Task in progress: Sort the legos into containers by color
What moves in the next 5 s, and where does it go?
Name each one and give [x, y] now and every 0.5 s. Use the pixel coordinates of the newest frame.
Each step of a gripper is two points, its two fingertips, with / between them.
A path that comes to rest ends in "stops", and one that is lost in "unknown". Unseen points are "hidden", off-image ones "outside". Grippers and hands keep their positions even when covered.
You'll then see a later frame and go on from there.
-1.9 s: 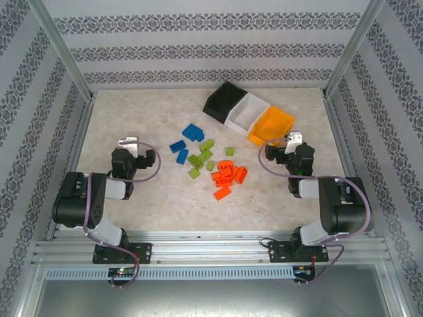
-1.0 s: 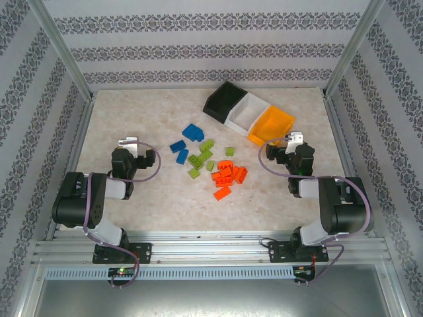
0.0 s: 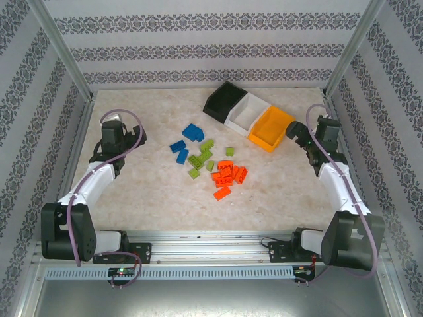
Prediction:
orange lego brick: [241, 175] [241, 175] [241, 175] [241, 175] [241, 175] [241, 175] [241, 175] [241, 175] [244, 176] [248, 177] [251, 178]
robot's left gripper: [116, 138]/[138, 130] [129, 140]/[150, 130] [159, 151]/[180, 147] [163, 160]/[183, 156] [162, 162]/[183, 158] [162, 162]/[183, 158] stops
robot's right gripper: [292, 127]/[311, 140] [275, 144]/[294, 155] [264, 163]/[285, 171] [251, 178]/[270, 184] [244, 176]/[259, 183] [241, 176]/[256, 183] [237, 176]/[250, 183] [235, 174]/[247, 180] [238, 175]/[247, 179] [244, 176]/[254, 180] [245, 179]/[253, 183]

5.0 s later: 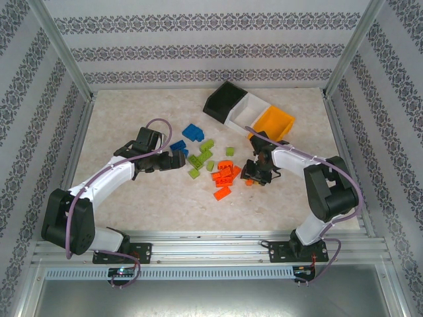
orange lego brick: [251, 178] [254, 171] [263, 146] [269, 131] [267, 132] [263, 132] hidden hidden [262, 132] [262, 132] hidden
orange lego brick: [226, 172] [226, 172] [226, 172] [226, 172] [226, 172] [226, 172] [226, 172] [226, 172] [226, 172] [230, 173] [239, 176]
orange lego brick: [235, 172] [235, 172] [235, 172] [235, 172] [235, 172] [235, 172] [235, 172] [235, 172] [235, 172] [238, 173] [246, 174]
robot's right gripper: [245, 179]/[253, 183] [251, 174]/[255, 175] [270, 139]/[273, 141] [267, 128]/[270, 130] [265, 133]/[270, 136] [264, 130]/[273, 136] [261, 124]/[272, 131] [226, 164]/[240, 167] [221, 173]/[236, 175] [221, 174]/[236, 176] [232, 174]/[246, 176]

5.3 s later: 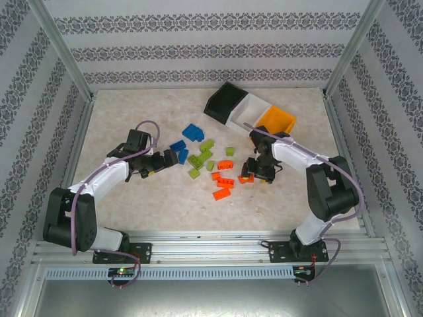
orange lego brick: [245, 178] [245, 178] [245, 178] [245, 178] [246, 179] [249, 182] [251, 186] [256, 182] [262, 177] [269, 141] [268, 128]
robot's right gripper: [246, 178]/[260, 182] [240, 177]/[255, 180] [238, 175]/[254, 179] [238, 175]/[254, 178] [240, 176]/[253, 177] [245, 175]/[257, 176] [245, 186]/[262, 188] [247, 188]/[257, 189] [254, 177]/[264, 179] [262, 140]/[270, 144] [261, 122]/[269, 127]

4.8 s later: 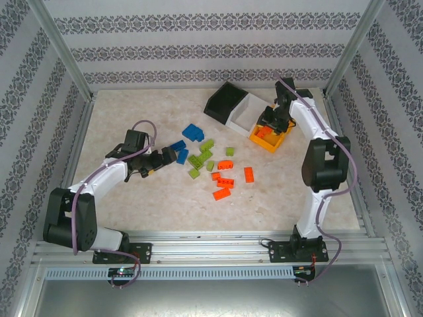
orange lego brick: [266, 129] [272, 126] [276, 135] hidden hidden hidden hidden hidden [276, 135] [276, 135] hidden
orange lego brick: [249, 174] [249, 174] [249, 174] [249, 174] [249, 174] [249, 174] [250, 173] [255, 164] [276, 125] [276, 125] hidden
robot's right gripper: [261, 127]/[270, 131] [266, 123]/[274, 128] [267, 124]/[279, 131] [253, 146]/[268, 151] [241, 177]/[258, 179] [242, 177]/[255, 178] [245, 178]/[254, 178] [252, 167]/[258, 168] [272, 125]/[278, 128] [273, 127]/[279, 129] [271, 123]/[284, 128]

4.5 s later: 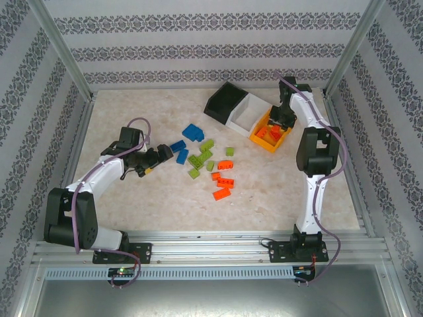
blue lego brick: [178, 146] [178, 146] [178, 146] [178, 146] [178, 146] [178, 146] [178, 146] [178, 146] [178, 146] [191, 130] [217, 100]
robot's left gripper: [153, 167]/[170, 156] [152, 163]/[170, 152] [152, 167]/[169, 156] [160, 152]/[180, 147] [163, 146]/[185, 142] [164, 150]/[184, 141] [167, 150]/[186, 142] [169, 149]/[185, 142] [170, 150]/[182, 145] [183, 131]/[193, 123] [214, 104]/[221, 94]
robot's right gripper: [273, 127]/[279, 129] [271, 123]/[284, 128] [266, 131]/[281, 138] [248, 143]/[262, 148] [243, 152]/[258, 159] [241, 153]/[255, 159] [240, 152]/[254, 158] [240, 153]/[254, 159] [241, 153]/[255, 159] [258, 155]/[272, 163] [263, 162]/[276, 170]

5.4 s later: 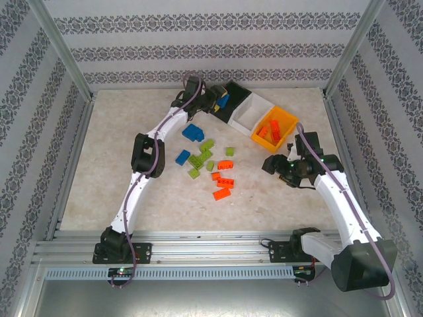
blue lego brick: [223, 100] [238, 103] stops
robot's left gripper: [219, 103]/[223, 93] [218, 106]/[225, 89] [218, 106]/[226, 90] [215, 108]/[227, 93] [197, 113]/[215, 101] [174, 146]/[194, 142] [168, 157]/[185, 158] [170, 159]/[186, 162] [172, 161]/[186, 164] [177, 158]/[186, 160] [178, 158]/[184, 158]
robot's right gripper: [265, 169]/[278, 177] [265, 171]/[278, 180] [265, 171]/[278, 180] [262, 172]/[276, 180] [248, 174]/[262, 181] [242, 172]/[256, 178] stops

